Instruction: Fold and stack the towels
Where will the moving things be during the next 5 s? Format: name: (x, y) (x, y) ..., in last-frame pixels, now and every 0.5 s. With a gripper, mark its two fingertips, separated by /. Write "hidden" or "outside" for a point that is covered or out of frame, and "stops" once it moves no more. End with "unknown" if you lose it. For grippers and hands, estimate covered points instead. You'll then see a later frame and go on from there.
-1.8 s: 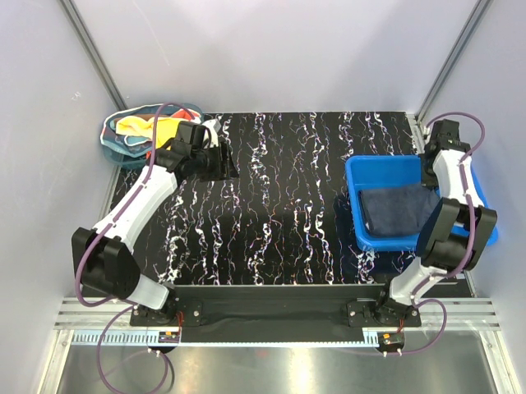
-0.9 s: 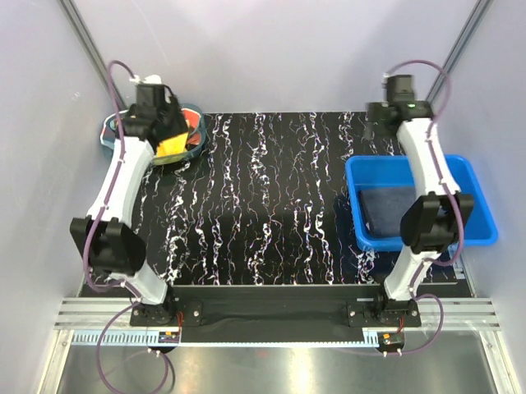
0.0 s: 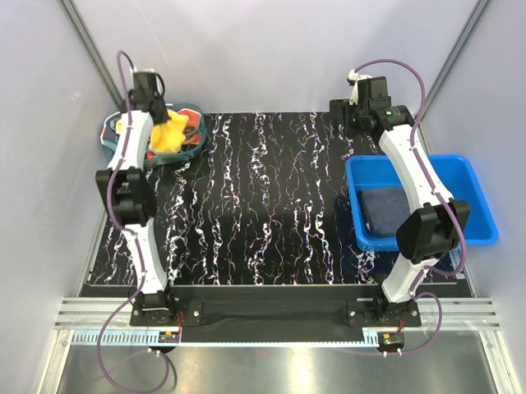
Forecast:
yellow chick towel: (160, 131) (211, 184) (240, 216) (240, 216) (240, 216) (247, 197) (260, 188) (282, 199) (284, 199) (275, 178) (274, 177)
robot's left gripper: (162, 121)/(162, 121) (213, 110)/(213, 110) (215, 222)/(229, 219) (208, 190)/(217, 185) (217, 193)/(226, 190) (221, 190)/(221, 190) (218, 120)/(218, 120) (238, 155)/(238, 155) (238, 136)/(238, 136) (241, 118)/(241, 118) (241, 145)/(241, 145)
robot's right gripper: (331, 134)/(358, 132) (328, 140)/(355, 139) (304, 165)/(322, 163) (280, 175)/(289, 176) (275, 168)/(283, 170) (279, 170)/(279, 170) (310, 111)/(310, 111) (348, 149)/(348, 149) (333, 124)/(333, 124) (310, 116)/(310, 116) (308, 139)/(308, 139)

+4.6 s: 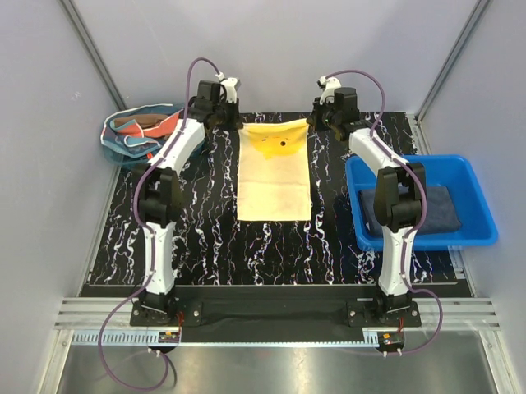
yellow chick towel: (274, 172) (274, 179) (274, 186) (274, 193) (274, 194) (277, 199) stops
robot's left gripper: (242, 125)/(242, 125) (240, 158)/(240, 158) (239, 175)/(239, 175) (238, 183)/(238, 183) (238, 184)/(238, 184) (243, 205)/(243, 205) (238, 211)/(250, 214) (240, 222)/(246, 222) (239, 222)/(244, 222) (242, 222)/(242, 222) (245, 218)/(245, 218)
robot's right gripper: (308, 120)/(308, 120) (308, 152)/(308, 152) (306, 176)/(306, 176) (307, 184)/(307, 184) (310, 185)/(310, 185) (312, 204)/(312, 204) (312, 214)/(320, 214) (309, 221)/(314, 222) (311, 220)/(316, 221) (312, 219)/(317, 220) (311, 219)/(312, 219)

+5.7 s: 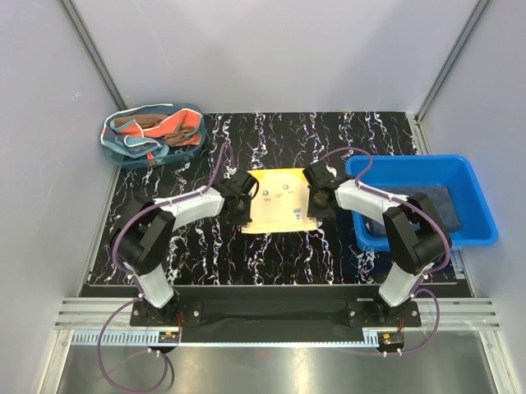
robot's left gripper: (245, 224)/(245, 224) (246, 224)/(246, 224) (246, 224)/(246, 224) (246, 224)/(246, 224) (245, 224)/(245, 224) (246, 219)/(246, 219) (246, 220)/(246, 220) (246, 220)/(246, 220) (246, 220)/(246, 220) (249, 213)/(249, 213) (249, 213)/(249, 213)

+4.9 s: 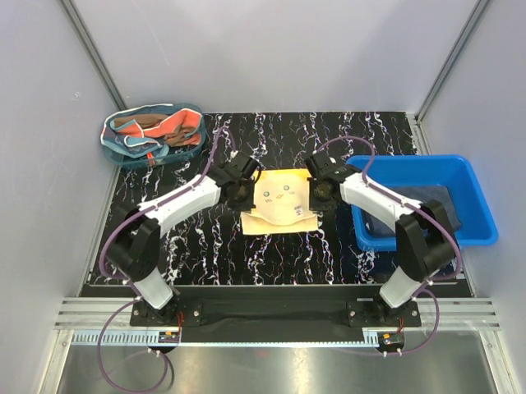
yellow chick towel: (279, 202) (283, 210) (283, 211) (281, 214) (279, 217) stops
robot's left gripper: (250, 211)/(250, 211) (248, 234)/(248, 234) (245, 234)/(245, 234) (242, 236)/(242, 236) (240, 239)/(240, 239) (226, 216)/(241, 215) (232, 182)/(243, 182) (240, 181)/(249, 182) (245, 180)/(245, 180) (238, 176)/(243, 177) (242, 175)/(250, 178)
robot's right gripper: (315, 211)/(315, 211) (322, 232)/(322, 232) (320, 233)/(320, 233) (318, 243)/(318, 243) (313, 243)/(318, 244) (297, 209)/(311, 208) (306, 190)/(317, 187) (310, 196)/(317, 194) (312, 190)/(318, 187) (312, 193)/(315, 192) (311, 191)/(311, 191)

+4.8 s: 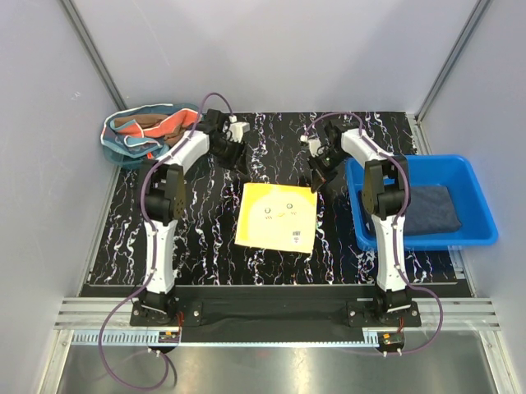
yellow chick towel: (278, 218) (276, 215) (276, 213) (274, 206) (273, 208) (273, 212) (273, 217) stops
robot's left gripper: (239, 172)/(247, 174) (241, 180)/(250, 183) (244, 183)/(244, 183) (240, 172)/(240, 172) (238, 181)/(238, 181) (237, 192)/(237, 192) (238, 212)/(238, 212) (235, 218)/(239, 221) (238, 211)/(246, 214) (226, 220)/(234, 222) (223, 207)/(237, 207)
robot's right gripper: (313, 192)/(313, 192) (309, 187)/(309, 187) (308, 185)/(308, 185) (308, 175)/(308, 175) (310, 185)/(310, 185) (310, 197)/(310, 197) (310, 213)/(310, 213) (311, 222)/(313, 221) (307, 219)/(310, 218) (309, 228)/(311, 228) (300, 207)/(313, 207)

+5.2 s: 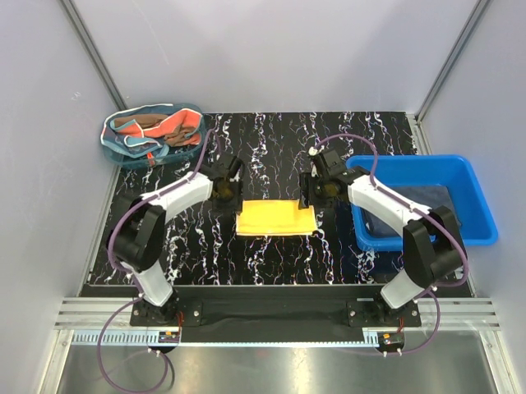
yellow chick towel: (275, 218) (273, 218) (272, 218) (284, 213) (305, 205) (355, 192) (383, 188) (391, 196) (396, 201) stops
robot's left gripper: (227, 212)/(239, 212) (232, 218)/(234, 218) (231, 219)/(233, 218) (214, 214)/(224, 214) (202, 184)/(214, 185) (206, 188)/(219, 189) (205, 187)/(219, 189) (216, 167)/(230, 169) (207, 153)/(226, 155) (152, 127)/(169, 124) (174, 144)/(179, 143)
robot's right gripper: (300, 207)/(315, 207) (300, 216)/(316, 216) (297, 218)/(305, 219) (302, 223)/(302, 223) (333, 196)/(333, 196) (394, 187)/(394, 187) (417, 188)/(417, 188) (414, 190)/(417, 191) (414, 147)/(443, 153) (318, 142)/(343, 144) (308, 139)/(331, 141)

